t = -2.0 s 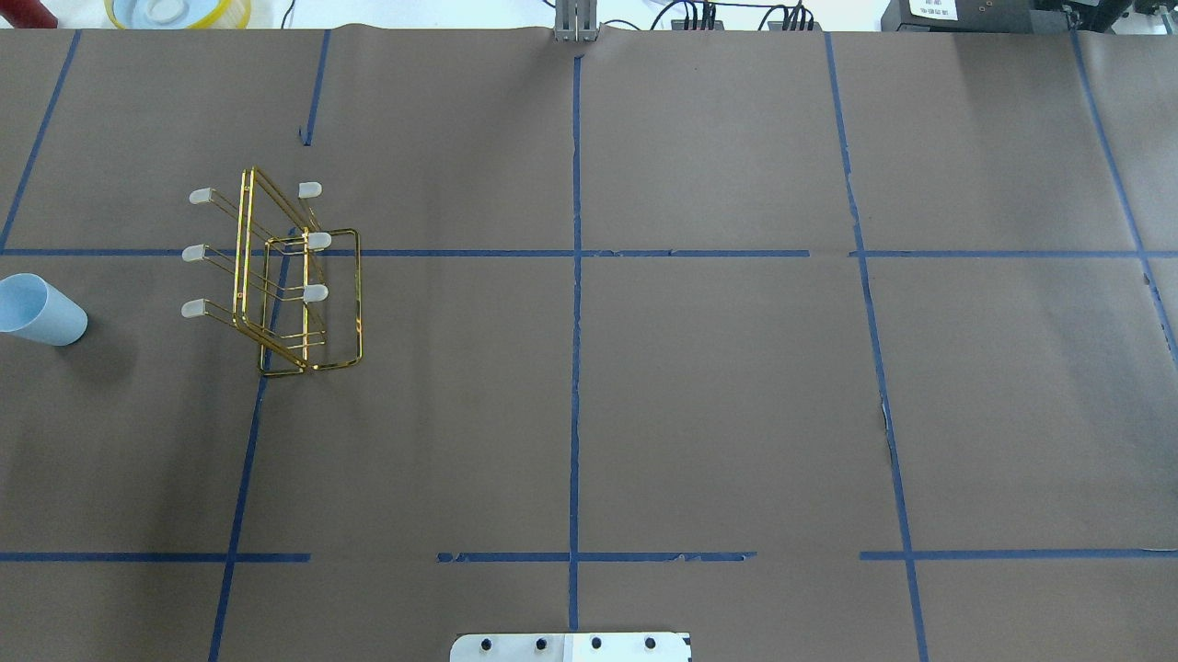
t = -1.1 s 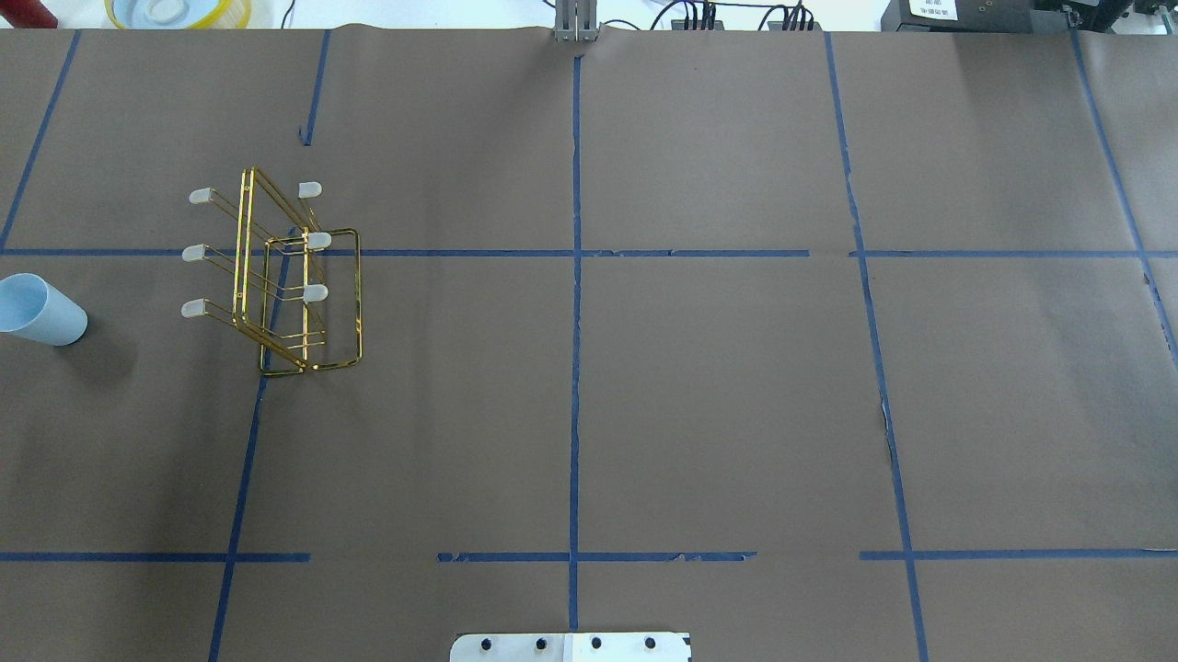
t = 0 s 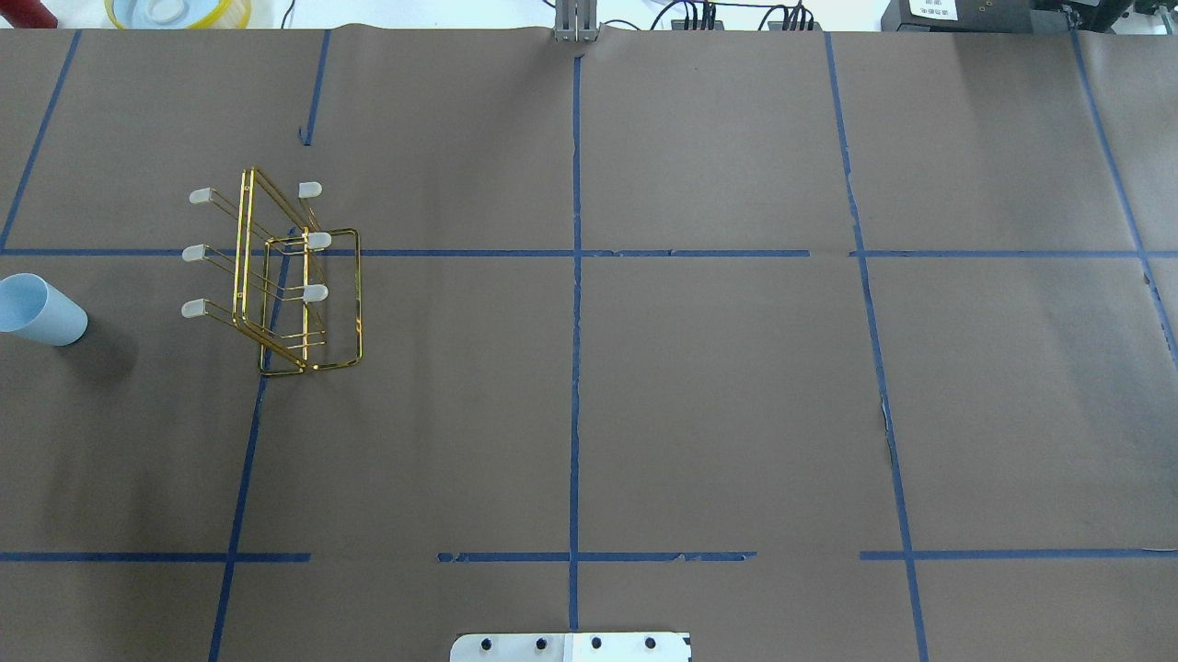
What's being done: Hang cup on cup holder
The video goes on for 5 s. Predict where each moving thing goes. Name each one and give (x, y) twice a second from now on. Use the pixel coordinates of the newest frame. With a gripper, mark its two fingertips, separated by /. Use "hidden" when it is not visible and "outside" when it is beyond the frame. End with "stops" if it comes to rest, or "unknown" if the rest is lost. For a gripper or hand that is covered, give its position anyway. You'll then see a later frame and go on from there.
robot's left gripper: outside outside outside outside outside outside/(5, 363) outside/(35, 349) outside/(53, 337) outside/(67, 319) (4, 314)/(75, 311) (12, 307)/(81, 303)

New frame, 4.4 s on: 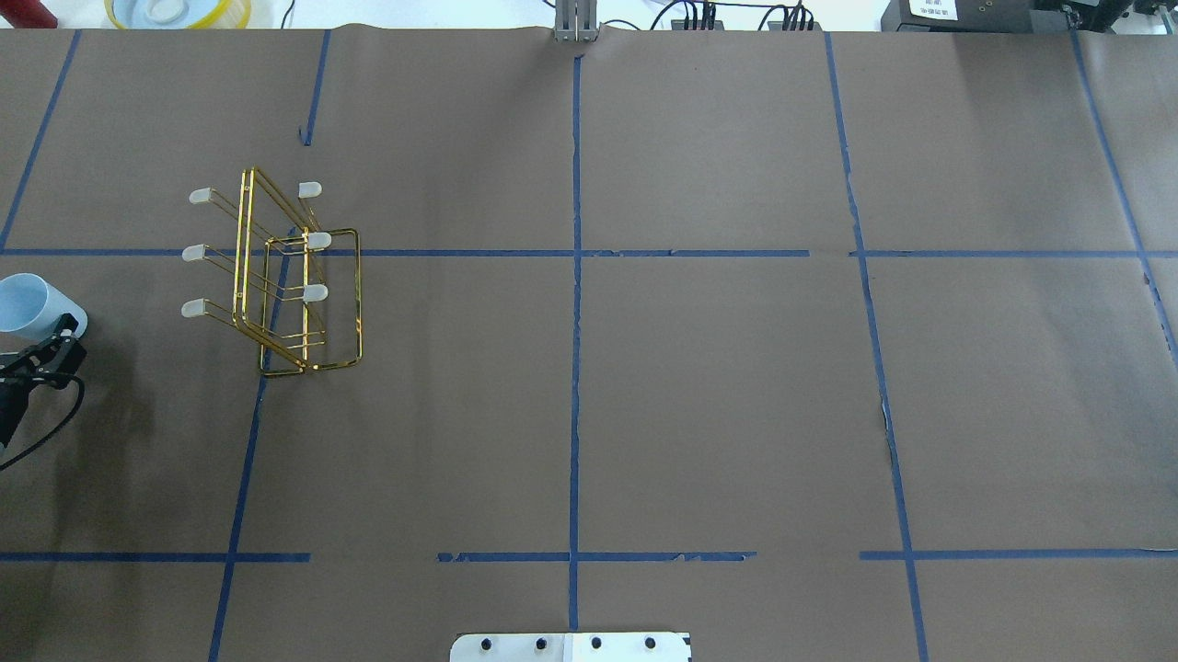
light blue cup: (42, 309) (41, 308) (39, 307) (45, 289) (56, 255) (65, 223) (48, 208) (46, 202) (56, 215) (59, 240) (61, 258)
robot's left gripper: (1, 317)/(72, 313) (11, 308)/(81, 304) (18, 302)/(82, 298) (26, 285)/(78, 280) (41, 237)/(96, 240) (53, 207)/(114, 223) (19, 177)/(87, 203) (1, 170)/(69, 201) (23, 183)/(83, 214) (24, 205)/(72, 238) (50, 220)/(76, 251)

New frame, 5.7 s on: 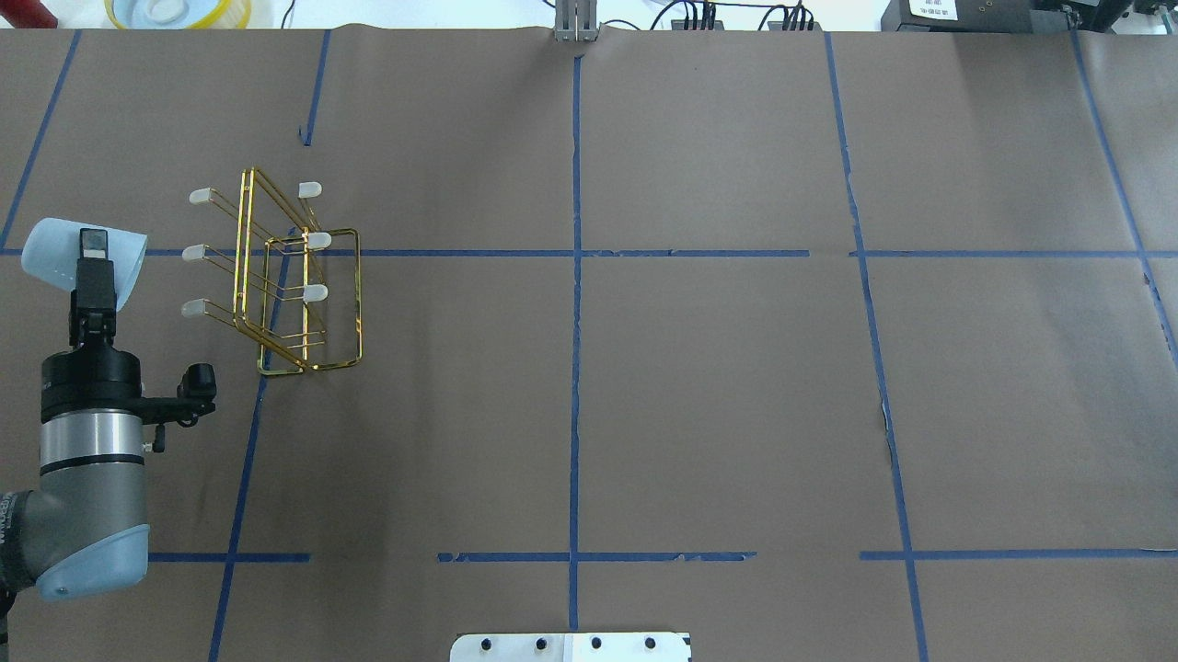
light blue cup: (86, 259) (109, 260) (130, 262) (142, 269) (154, 277) (156, 280) (145, 283) (153, 294) (167, 303) (179, 308) (201, 315)
robot's left gripper: (101, 225)/(92, 251) (129, 227)/(98, 250) (154, 235)/(115, 255) (169, 245)/(127, 263) (179, 253)/(137, 270) (181, 258)/(138, 275) (171, 260)/(128, 276) (181, 271)/(134, 285) (195, 280)/(148, 294) (208, 285)/(161, 298) (219, 289)/(153, 307)

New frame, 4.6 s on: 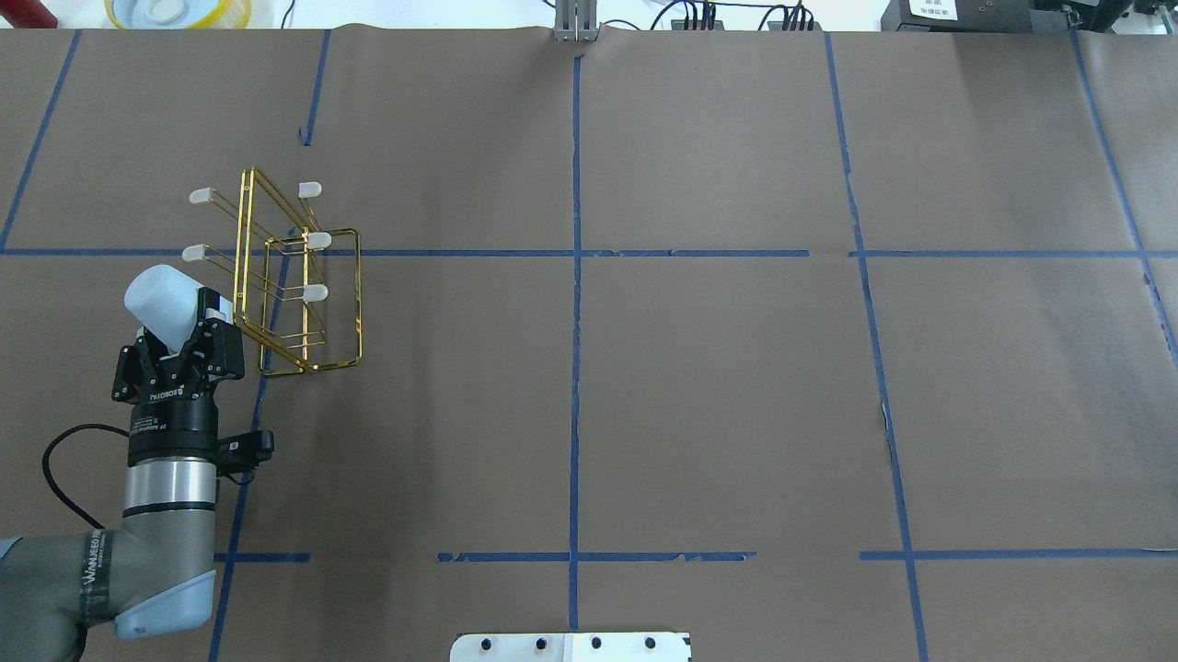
light blue cup: (180, 309) (209, 317) stops
robot's left gripper: (209, 285)/(161, 298) (219, 289)/(153, 307) (209, 281)/(143, 301) (109, 260)/(50, 286) outside outside/(1, 276) outside/(49, 296) outside/(73, 304) outside/(40, 315) outside outside

